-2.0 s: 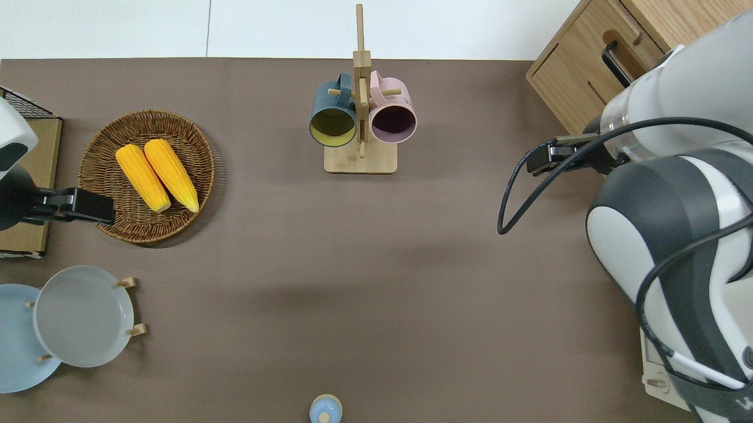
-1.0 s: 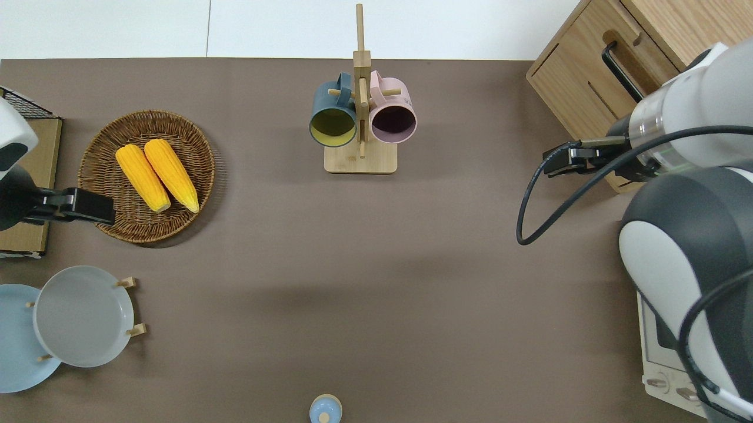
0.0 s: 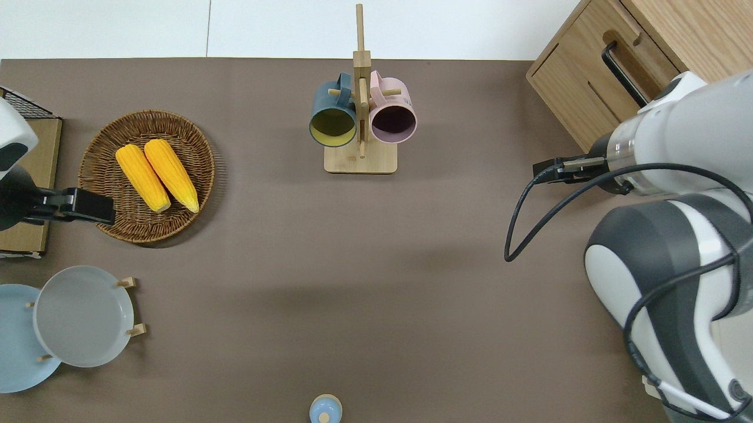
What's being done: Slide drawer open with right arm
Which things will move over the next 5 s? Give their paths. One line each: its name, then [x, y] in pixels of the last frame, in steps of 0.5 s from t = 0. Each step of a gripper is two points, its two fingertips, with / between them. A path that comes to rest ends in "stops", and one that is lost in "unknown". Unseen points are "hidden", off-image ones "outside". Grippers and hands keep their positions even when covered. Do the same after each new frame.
wooden drawer with black handle: [704, 49] [704, 49] [704, 49] [704, 49] [704, 49] [704, 49] [704, 49] [704, 49] [704, 49] [704, 49] [683, 63]
right gripper: outside outside [654, 108]/[660, 121] [644, 103]/[649, 115] [605, 110]/[614, 121] [619, 109]/[627, 117] [631, 93]/[638, 100] [643, 75]/[649, 82] [651, 63]/[656, 71] [646, 68]/[650, 76] [619, 87]/[623, 95]

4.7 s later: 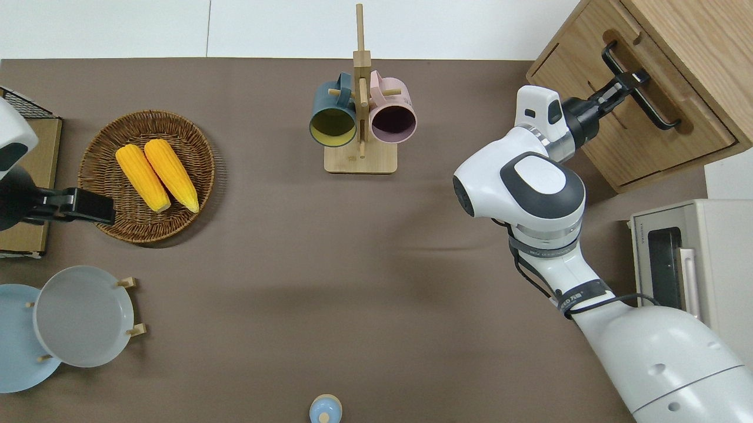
wooden drawer with black handle: [704, 49] [672, 70] [641, 91] [607, 114] [587, 126] stops
small green packet: hidden hidden [602, 132] [580, 147] [558, 162] [559, 163] [560, 165] [560, 165] [560, 165] [560, 165] hidden
right gripper: [642, 72]/[647, 80] [607, 95]/[611, 103] [571, 118]/[575, 126] [535, 143]/[539, 151] [513, 157]/[516, 165] [513, 155]/[516, 162] [511, 154]/[514, 162] [488, 179]/[492, 188] [485, 202]/[488, 213] [555, 207]/[555, 220] [624, 202]/[624, 216]

